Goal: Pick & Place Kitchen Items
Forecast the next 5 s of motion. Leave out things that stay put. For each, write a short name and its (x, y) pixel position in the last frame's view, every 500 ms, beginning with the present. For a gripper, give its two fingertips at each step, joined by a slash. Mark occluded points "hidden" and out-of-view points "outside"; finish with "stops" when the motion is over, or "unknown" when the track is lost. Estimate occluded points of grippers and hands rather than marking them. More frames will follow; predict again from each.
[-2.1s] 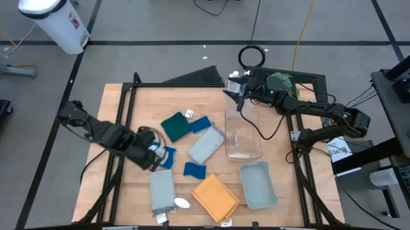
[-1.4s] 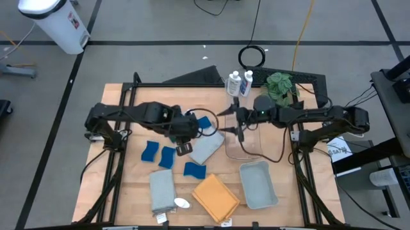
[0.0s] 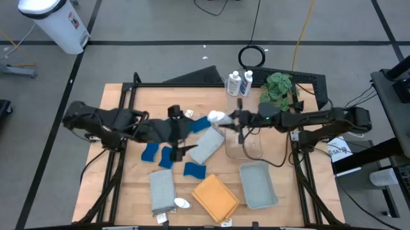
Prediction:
white bottle: (220, 118) (236, 107) (232, 107) (224, 111) (221, 112) (218, 112) (216, 112) (216, 116) (216, 120) (222, 118) (233, 111)
robot's left gripper: (197, 121)/(198, 143) (180, 97)/(185, 112) (178, 92)/(184, 102) (213, 105)/(214, 120) (221, 103)/(223, 118) (223, 112)/(224, 119) (221, 116)/(222, 119) (221, 123)/(221, 128) (220, 123)/(220, 128) (219, 123)/(220, 128) (219, 117)/(222, 129)
robot's right gripper: (220, 121)/(220, 118) (231, 112)/(231, 109) (227, 114)/(228, 111) (219, 118)/(219, 115) (215, 119)/(215, 116) (213, 120)/(214, 115) (230, 116)/(231, 107) (223, 120)/(224, 110) (213, 119)/(214, 111) (214, 117)/(214, 113) (226, 115)/(226, 111)

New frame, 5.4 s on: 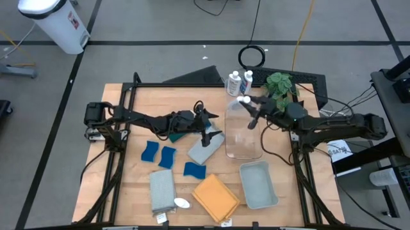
white bottle: (242, 106) (243, 99) (246, 93) stops
robot's left gripper: (218, 116)/(222, 131) (219, 116)/(222, 130) (218, 116)/(222, 131) (218, 116)/(221, 131) (218, 116)/(221, 131) (218, 116)/(222, 131) (218, 116)/(221, 131) (198, 120)/(200, 137) (182, 150)/(179, 166) (168, 171)/(165, 186) (181, 185)/(174, 200)
robot's right gripper: (241, 98)/(244, 95) (239, 91)/(242, 88) (245, 84)/(248, 82) (244, 85)/(247, 83) (244, 85)/(246, 83) (243, 86)/(247, 84) (242, 86)/(250, 80) (243, 88)/(253, 80) (242, 93)/(251, 84) stops

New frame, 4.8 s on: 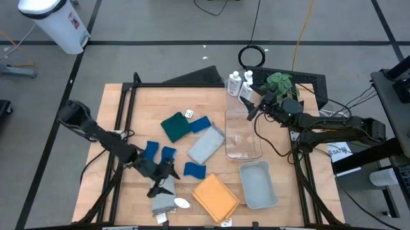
robot's left gripper: (180, 181)/(173, 195) (182, 190)/(175, 203) (190, 191)/(182, 205) (190, 191)/(183, 203) (190, 190)/(186, 198) (187, 187)/(182, 196) (180, 183)/(174, 194) (187, 182)/(182, 193) (189, 192)/(182, 203) (191, 191)/(184, 202) (194, 195)/(186, 205)

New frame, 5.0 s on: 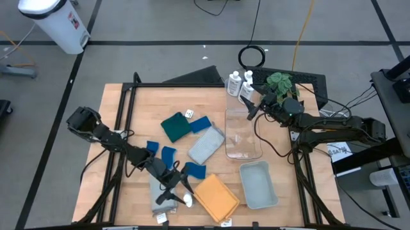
white bottle: (188, 199) (189, 198) (192, 182) (197, 135) (197, 125) (199, 125) (203, 121) (209, 116) (206, 119) (203, 122) (201, 124)
robot's left gripper: (194, 195)/(186, 205) (192, 197)/(188, 201) (195, 171)/(194, 177) (193, 123)/(195, 128) (194, 118)/(197, 123) (195, 118)/(197, 123) (196, 118)/(198, 123) (187, 113)/(192, 127) (196, 119)/(196, 131) (204, 120)/(205, 131) (205, 121)/(205, 131)
robot's right gripper: (241, 95)/(250, 85) (241, 95)/(250, 85) (241, 95)/(250, 85) (228, 111)/(232, 100) (206, 127)/(208, 114) (202, 131)/(204, 118) (199, 128)/(200, 123) (210, 120)/(210, 117) (212, 122)/(212, 119) (201, 129)/(201, 126) (199, 131)/(198, 128)

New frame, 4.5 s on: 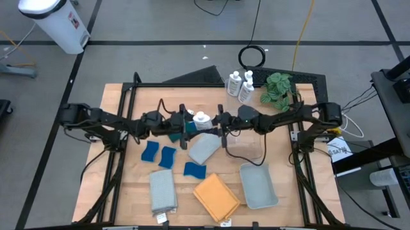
white bottle: (203, 122) (201, 124) (199, 125) (203, 127) (209, 129) (209, 128) (209, 129) (213, 126) (226, 114) (236, 99) (236, 96)
robot's left gripper: (204, 120)/(205, 131) (205, 121)/(205, 131) (203, 124)/(203, 128) (207, 128)/(208, 132) (214, 130)/(214, 134) (214, 130)/(214, 134) (214, 130)/(214, 135) (213, 125)/(215, 136) (208, 122)/(209, 139) stops
robot's right gripper: (201, 129)/(201, 126) (199, 131)/(198, 128) (205, 129)/(205, 121) (210, 130)/(209, 121) (209, 129)/(209, 122) (208, 129)/(208, 124) (208, 129)/(208, 124) (209, 129)/(209, 125) (227, 108)/(229, 104) (239, 88)/(241, 85) (234, 87)/(236, 85)

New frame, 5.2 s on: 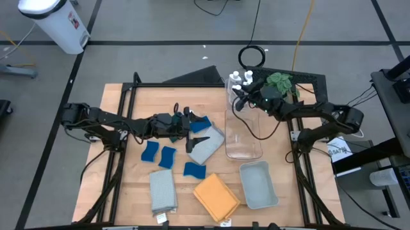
blue sponge: (150, 151) (150, 151) (150, 151) (150, 151) (150, 151) (150, 151) (152, 147) (172, 145) (197, 143) (205, 145) (210, 147)
robot's left gripper: (208, 120)/(210, 137) (208, 121)/(210, 138) (207, 120)/(210, 137) (162, 128)/(170, 140) (140, 148)/(152, 155) (142, 150)/(154, 154) (147, 147)/(151, 149) (175, 139)/(176, 141) (202, 143)/(202, 145) (207, 147)/(207, 148) (213, 148)/(212, 149)
robot's right gripper: (234, 87)/(236, 85) (233, 89)/(236, 86) (232, 88)/(237, 84) (232, 94)/(237, 86) (231, 97)/(236, 89) (232, 94)/(238, 85) (235, 91)/(240, 82) (236, 91)/(241, 82) (231, 111)/(232, 100) (223, 134)/(222, 124) (213, 143)/(212, 133)

